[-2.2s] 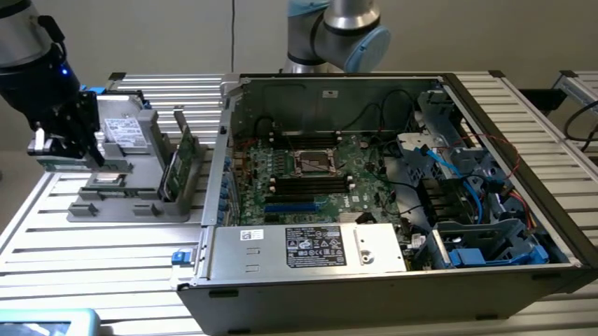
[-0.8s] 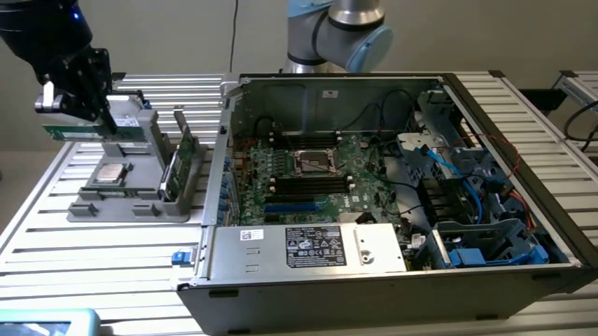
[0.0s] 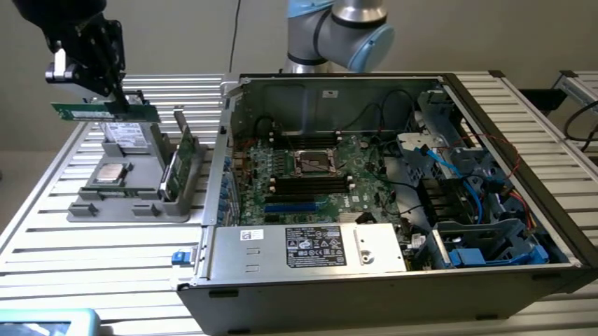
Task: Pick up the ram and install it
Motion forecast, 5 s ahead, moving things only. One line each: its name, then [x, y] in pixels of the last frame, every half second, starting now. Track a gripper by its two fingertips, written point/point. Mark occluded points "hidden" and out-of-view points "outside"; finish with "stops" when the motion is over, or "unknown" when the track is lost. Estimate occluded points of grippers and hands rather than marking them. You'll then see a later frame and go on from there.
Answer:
green RAM stick: [107, 113] [123, 109] [139, 106] [155, 102] [172, 101] [190, 101] [208, 101] [226, 101] [244, 101] [261, 100] [279, 99]
gripper: [122, 111]/[121, 112] [136, 102]/[135, 103] [153, 100]/[152, 101] [171, 99]/[170, 101] [189, 99]/[189, 100] [207, 99]/[206, 100] [225, 99]/[224, 101] [242, 99]/[242, 101] [260, 99]/[260, 101] [277, 99]/[277, 100] [294, 98]/[294, 100]

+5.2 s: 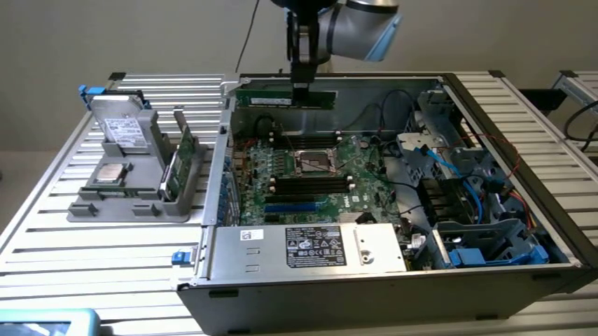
green RAM stick: [286, 99] [296, 99] [302, 98] [302, 95] [304, 94] [307, 94] [310, 96] [311, 98] [311, 101] [310, 105] [310, 108]
gripper: [301, 98]/[301, 99] [312, 97]/[312, 99] [316, 96]/[316, 97] [316, 92]/[317, 93] [317, 91]/[317, 92] [321, 92]/[321, 93] [324, 93]/[324, 95] [324, 96]/[324, 97] [324, 99]/[324, 100] [323, 103]/[323, 104] [323, 106]/[323, 107]

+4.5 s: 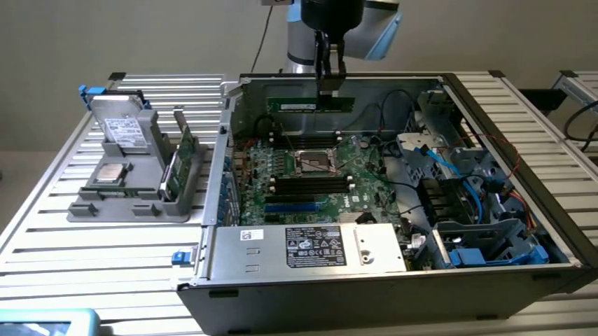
green RAM stick: [310, 105] [310, 108] [310, 110] [310, 112] [311, 114] [311, 116] [311, 120] [311, 125] [311, 129] [313, 133] [314, 137]
gripper: [323, 103]/[323, 104] [323, 106]/[323, 107] [323, 107]/[323, 108] [323, 109]/[323, 110] [323, 111]/[323, 112] [323, 114]/[323, 116] [324, 119]/[324, 120] [324, 123]/[324, 124] [324, 127]/[324, 128] [326, 131]/[326, 132] [327, 135]/[327, 136]

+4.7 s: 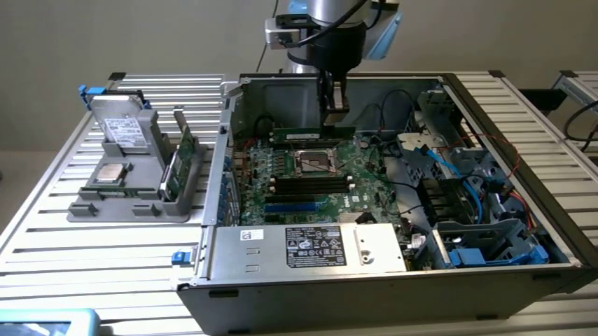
green RAM stick: [314, 134] [315, 138] [315, 141] [315, 143] [315, 148] [316, 155] [316, 158] [316, 160] [316, 163] stops
gripper: [326, 132]/[327, 134] [327, 136]/[327, 137] [327, 139]/[327, 140] [327, 141]/[327, 142] [327, 141]/[327, 143] [326, 152]/[327, 154] [326, 156]/[327, 157] [327, 158]/[327, 159] [327, 160]/[328, 161] [327, 163]/[328, 164] [327, 166]/[328, 167]

